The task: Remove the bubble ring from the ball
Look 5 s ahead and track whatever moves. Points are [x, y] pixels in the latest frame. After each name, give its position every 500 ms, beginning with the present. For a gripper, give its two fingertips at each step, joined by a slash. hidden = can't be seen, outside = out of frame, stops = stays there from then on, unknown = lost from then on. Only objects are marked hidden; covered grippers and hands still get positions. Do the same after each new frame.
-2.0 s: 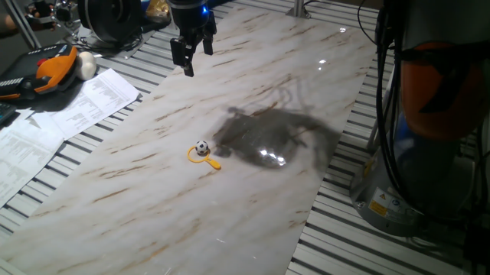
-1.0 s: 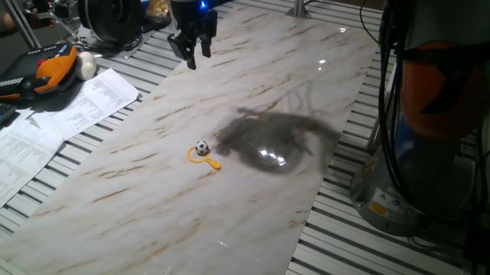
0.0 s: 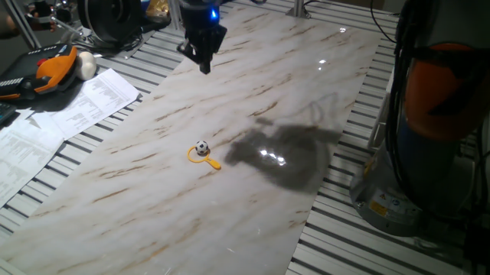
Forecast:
gripper: [206, 73]/[206, 73] [204, 77]/[204, 77] [203, 78]/[203, 78] [203, 78]/[203, 78] [203, 78]/[203, 78] [204, 94]/[207, 93] [204, 107]/[207, 105] [205, 111]/[208, 109] [205, 111]/[208, 109] [205, 113]/[208, 111] [200, 130]/[207, 126]

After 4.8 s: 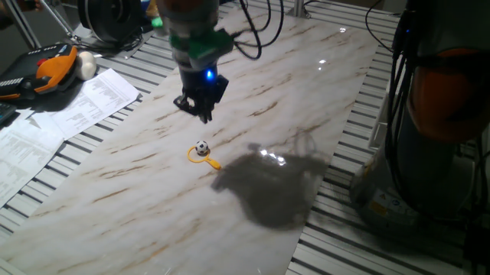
yellow bubble ring wand: [203, 158] [203, 158] [203, 158] [203, 158] [203, 158] [203, 158] [203, 158] [203, 158] [203, 156] [201, 152] [200, 143]
gripper: [204, 119]/[207, 117] [199, 135]/[209, 130] [198, 149]/[208, 143] [197, 157]/[211, 150] [198, 161]/[213, 152] [200, 163]/[215, 155] [201, 165]/[216, 157] [206, 163]/[213, 159] [207, 161]/[212, 159] [206, 156]/[211, 153] [205, 149]/[210, 146]

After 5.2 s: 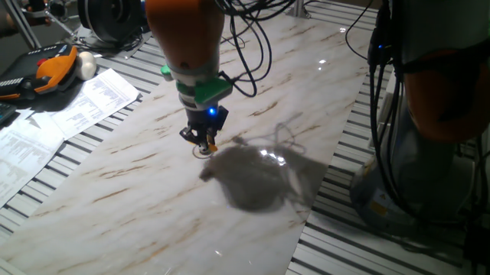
yellow bubble ring wand: [199, 139] [199, 126] [194, 120] [187, 118] [183, 117] [186, 121] [191, 128] stops
gripper: [205, 145]/[210, 142] [205, 132]/[209, 130] [200, 125]/[204, 122] [190, 121]/[194, 119] [188, 121]/[192, 119] [189, 125]/[194, 122] [186, 127]/[198, 119] [184, 126]/[198, 117] [189, 124]/[200, 117] [197, 126]/[206, 120] [200, 127]/[209, 121]

